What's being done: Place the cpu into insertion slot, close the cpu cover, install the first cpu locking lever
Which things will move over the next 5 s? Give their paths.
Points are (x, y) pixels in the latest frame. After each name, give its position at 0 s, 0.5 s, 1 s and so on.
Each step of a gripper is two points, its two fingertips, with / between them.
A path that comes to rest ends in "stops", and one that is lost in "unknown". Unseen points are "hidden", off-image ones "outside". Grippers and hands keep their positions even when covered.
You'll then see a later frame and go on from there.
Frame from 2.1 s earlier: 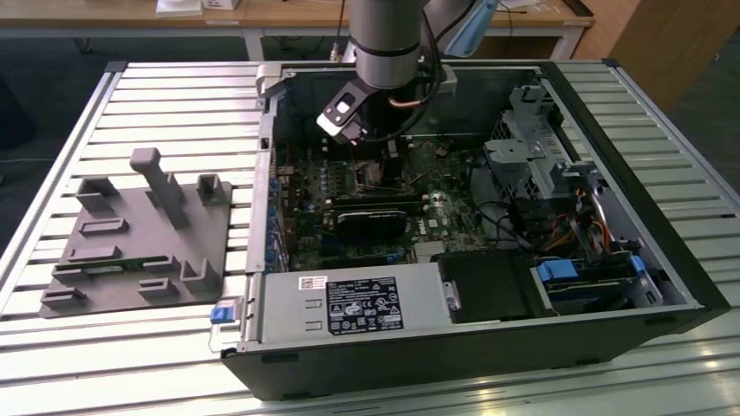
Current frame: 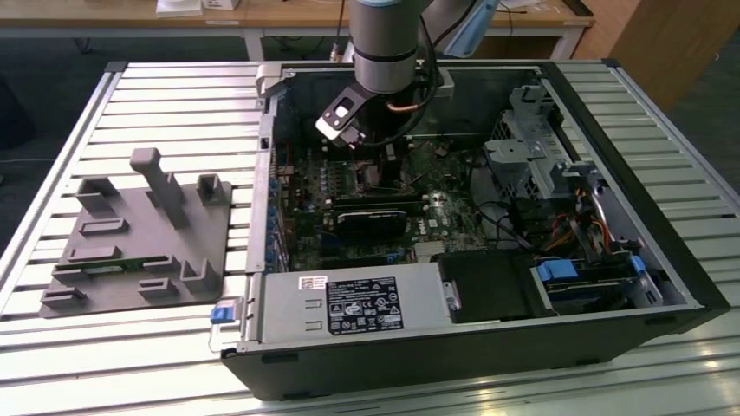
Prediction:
gripper: (384, 193)/(380, 173) (384, 193)/(380, 174) (384, 194)/(380, 174) (384, 194)/(380, 174) (384, 195)/(380, 172) (384, 194)/(380, 172) (385, 190)/(380, 168) (385, 186)/(381, 171) (384, 182)/(382, 176) stops

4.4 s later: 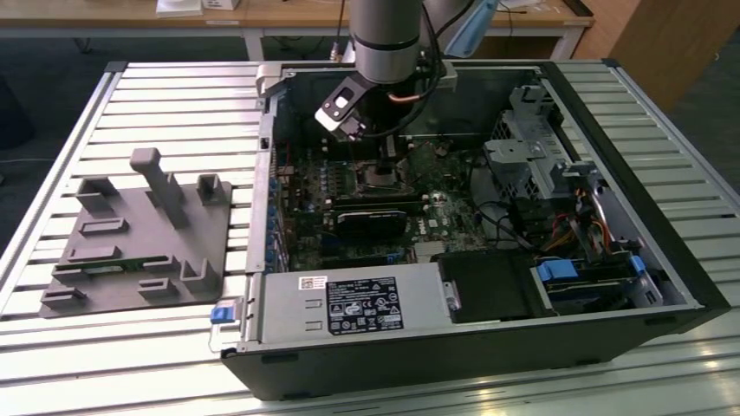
gripper: (383, 179)/(383, 178) (383, 178)/(383, 178) (383, 178)/(383, 177) (383, 176)/(383, 176) (383, 174)/(383, 174) (384, 171)/(384, 171) (384, 168)/(384, 168) (384, 168)/(384, 168) (384, 167)/(384, 167) (385, 163)/(385, 162) (385, 158)/(385, 158)

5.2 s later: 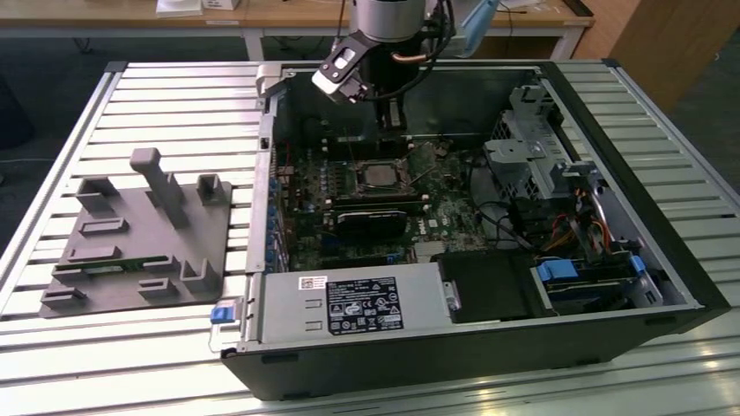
gripper: (385, 156)/(385, 156) (386, 152)/(386, 152) (391, 151)/(391, 151) (394, 151)/(394, 151) (398, 151)/(398, 150) (402, 150)/(402, 150) (408, 150)/(408, 150) (412, 150)/(412, 150) (417, 149)/(417, 149) (423, 149)/(423, 149) (428, 150)/(428, 150)

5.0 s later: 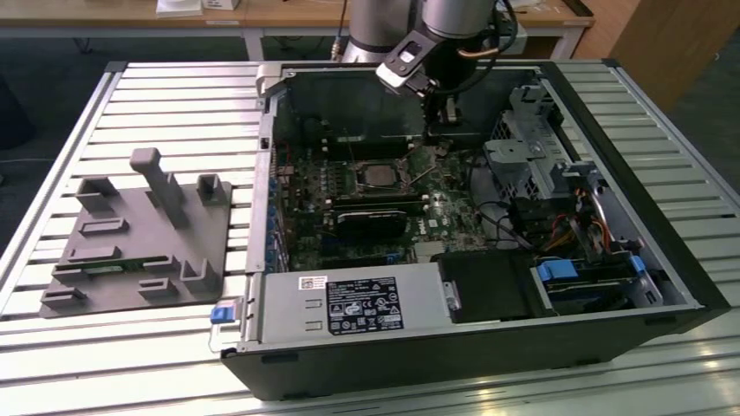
gripper: (428, 150)/(428, 150) (433, 151)/(433, 151) (437, 153)/(437, 153) (440, 154)/(440, 154) (444, 155)/(444, 154) (445, 157)/(445, 157) (444, 160)/(444, 160) (441, 161)/(441, 160) (437, 161)/(437, 161) (433, 160)/(433, 160) (429, 160)/(428, 160)

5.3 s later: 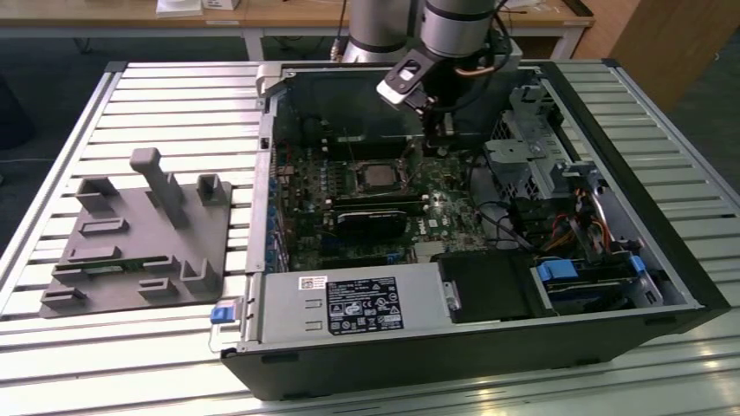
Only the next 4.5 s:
metal CPU socket cover: (412, 156) (411, 156) (409, 155) (408, 155) (406, 155) (405, 155) (403, 155) (390, 166) (380, 174) (380, 174)
gripper: (427, 160)/(427, 160) (425, 161)/(425, 160) (424, 161)/(424, 160) (422, 161)/(422, 160) (419, 161)/(419, 161) (417, 161)/(417, 161) (414, 161)/(414, 161) (412, 161)/(412, 161) stops

